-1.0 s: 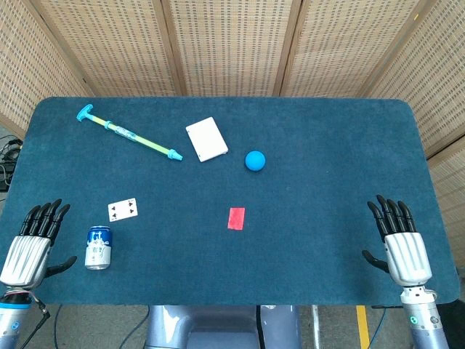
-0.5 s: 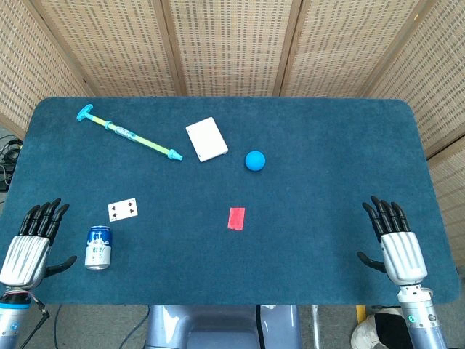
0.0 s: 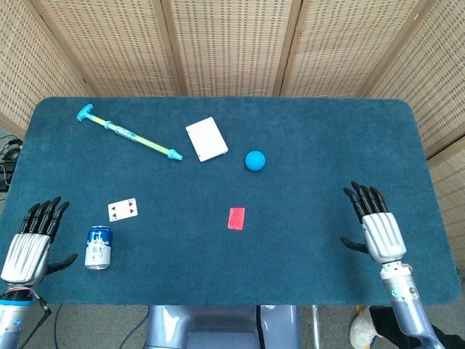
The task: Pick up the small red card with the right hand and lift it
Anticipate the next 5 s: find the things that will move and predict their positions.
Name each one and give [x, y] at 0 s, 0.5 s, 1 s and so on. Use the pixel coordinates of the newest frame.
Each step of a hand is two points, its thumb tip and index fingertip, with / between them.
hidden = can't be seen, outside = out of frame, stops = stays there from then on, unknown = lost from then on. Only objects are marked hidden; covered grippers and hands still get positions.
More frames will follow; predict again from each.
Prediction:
left robot hand: [77, 254]/[68, 202] [74, 251]/[65, 198] [72, 249]/[61, 197] [69, 247]/[57, 194] stops
right robot hand: [341, 238]/[344, 188] [287, 218]/[285, 167] [252, 229]/[248, 178] [232, 229]/[230, 180] [228, 232]/[222, 188] [227, 232]/[220, 189] [233, 230]/[227, 188] [233, 225]/[229, 188] [236, 216]/[230, 186] [238, 218]/[229, 188] [232, 234]/[225, 195]

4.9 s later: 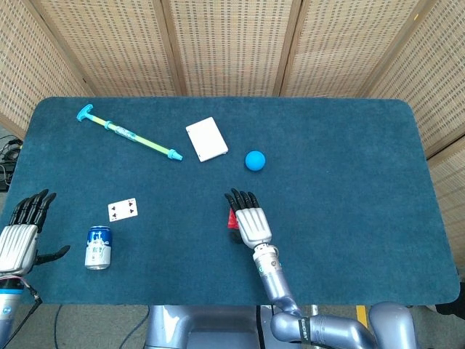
small red card: [236, 218] [236, 218] [237, 217] [237, 216] [237, 216] [237, 216] [237, 216] [237, 212] [238, 201] [245, 188] [261, 198]
right robot hand: [232, 233]/[225, 195] [232, 234]/[226, 196] [235, 227]/[231, 192] [236, 225]/[234, 206] [237, 224]/[236, 215] [237, 223]/[237, 218] [237, 222]/[237, 217] [235, 214]/[235, 210] [240, 199]/[242, 194] [248, 187]/[248, 182] [268, 197]/[269, 192]

